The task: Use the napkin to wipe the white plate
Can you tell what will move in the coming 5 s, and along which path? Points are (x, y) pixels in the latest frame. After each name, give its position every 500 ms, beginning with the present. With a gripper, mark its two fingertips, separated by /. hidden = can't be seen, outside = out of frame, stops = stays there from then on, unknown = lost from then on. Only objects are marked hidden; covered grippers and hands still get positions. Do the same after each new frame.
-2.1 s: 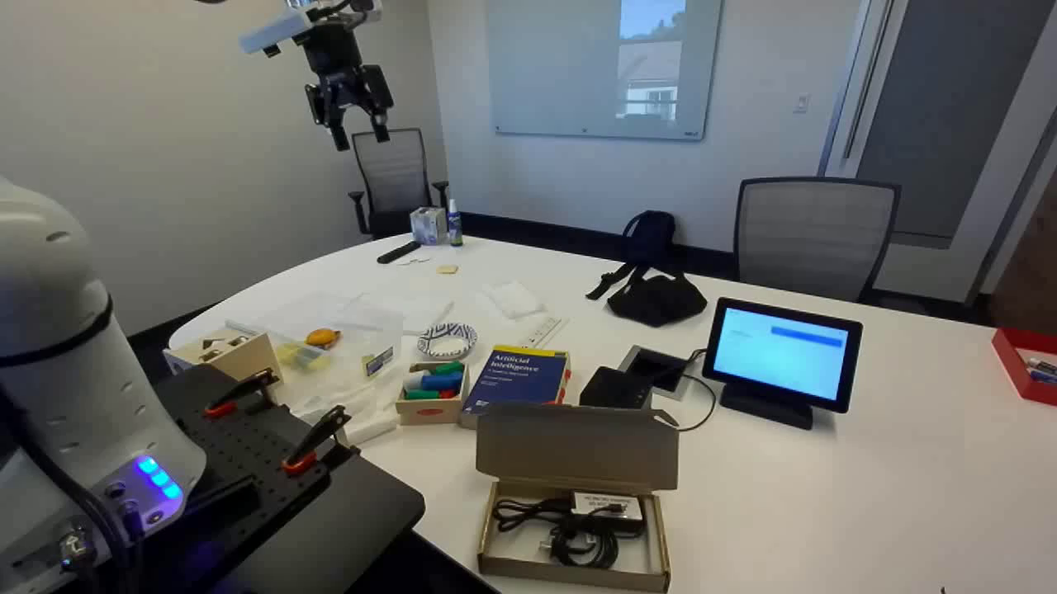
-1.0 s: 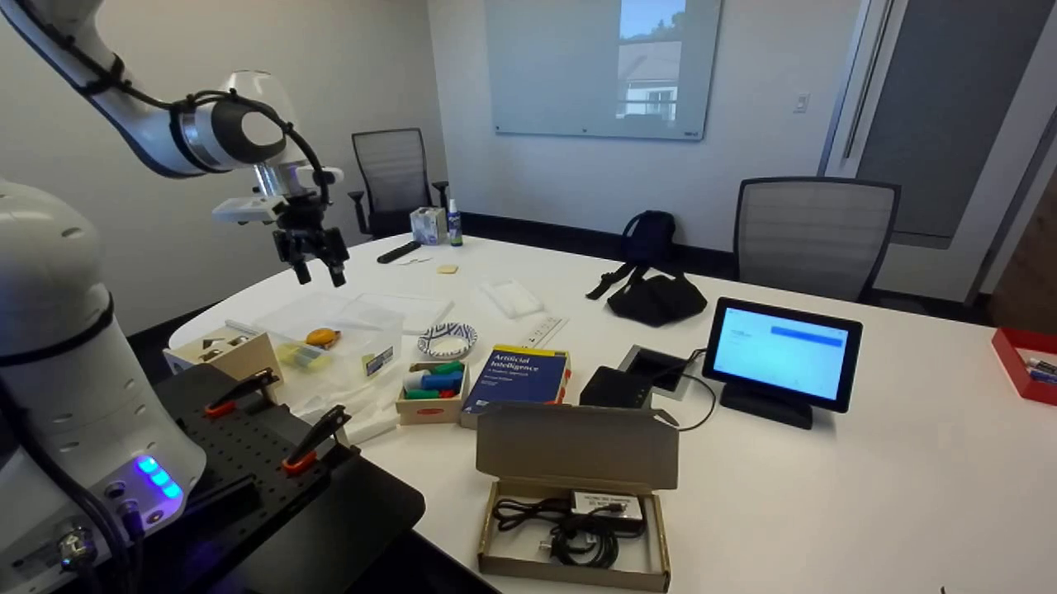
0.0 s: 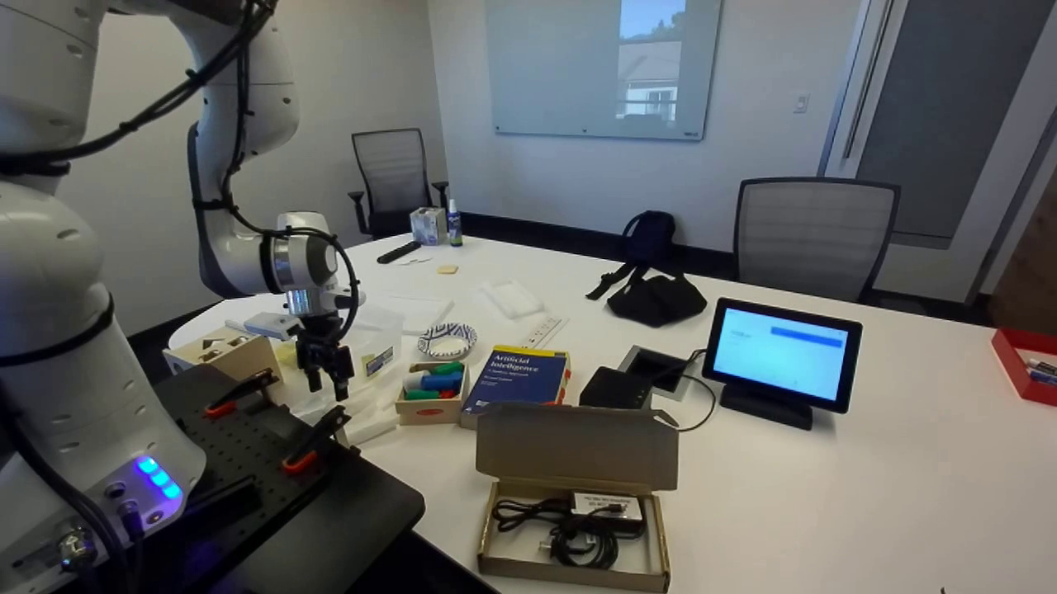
white napkin: (350, 412) (351, 413) (351, 414) (354, 409) (370, 392) (398, 368) (425, 345) stops
gripper: (342, 398)/(317, 390) (356, 413)/(335, 404) (358, 415)/(350, 413) (347, 407)/(346, 406) (376, 342)/(375, 342) (432, 273)/(432, 273) (445, 316)/(444, 316) (453, 343)/(453, 343) (443, 351)/(442, 350) stops

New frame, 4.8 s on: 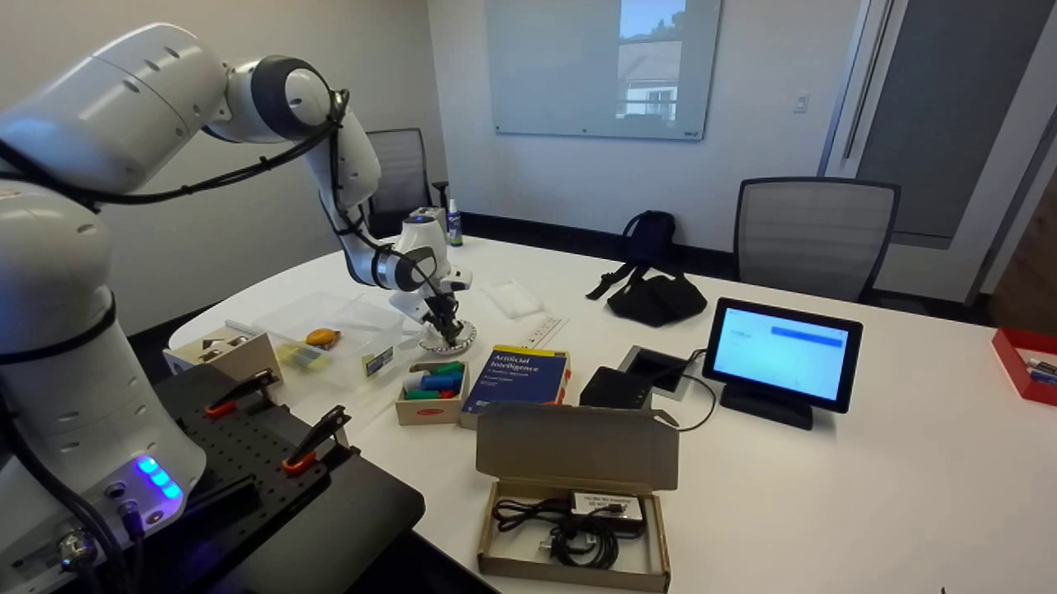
gripper: (452, 346)/(451, 346) (439, 345)/(438, 345) (460, 342)/(460, 342) (449, 350)/(448, 350) (443, 339)/(443, 339) (447, 336)/(447, 336) (440, 334)/(439, 334) (434, 331)/(433, 331) (450, 323)/(449, 323) (434, 340)/(434, 340) (435, 333)/(435, 333)

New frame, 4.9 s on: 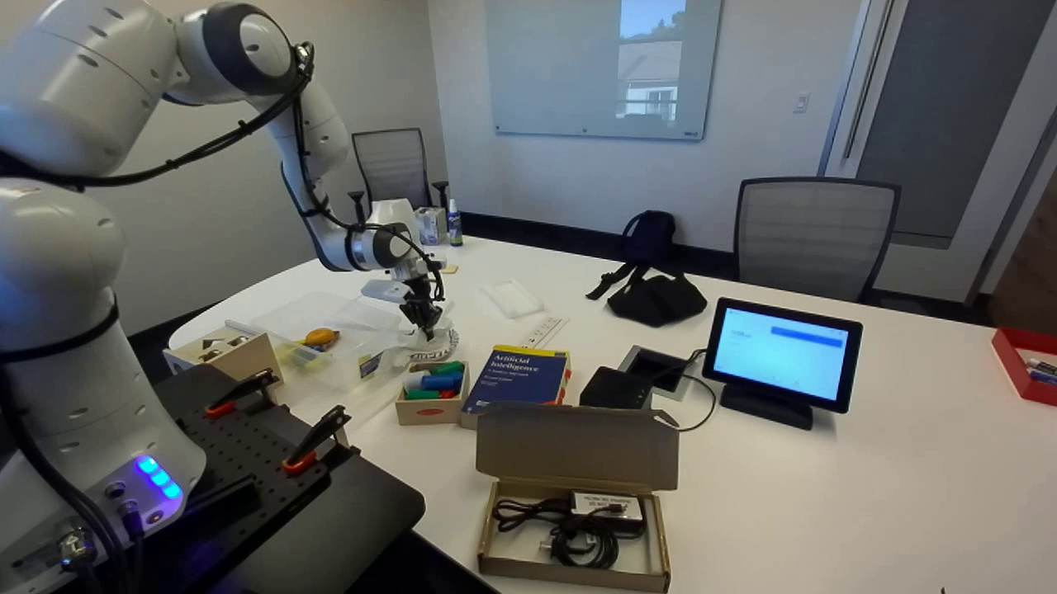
white napkin: (411, 343) (417, 340) (418, 340) (416, 341) (413, 337) (396, 334) (380, 332) (327, 365) (327, 394) (349, 401) (351, 407)
gripper: (429, 338)/(429, 338) (449, 327)/(449, 327) (437, 337)/(436, 337) (435, 331)/(434, 331) (444, 332)/(444, 332) (432, 309)/(431, 309) (390, 301)/(389, 301) (329, 342)/(328, 342) (339, 375)/(338, 375) (359, 386)/(358, 386) (372, 390)/(356, 384)

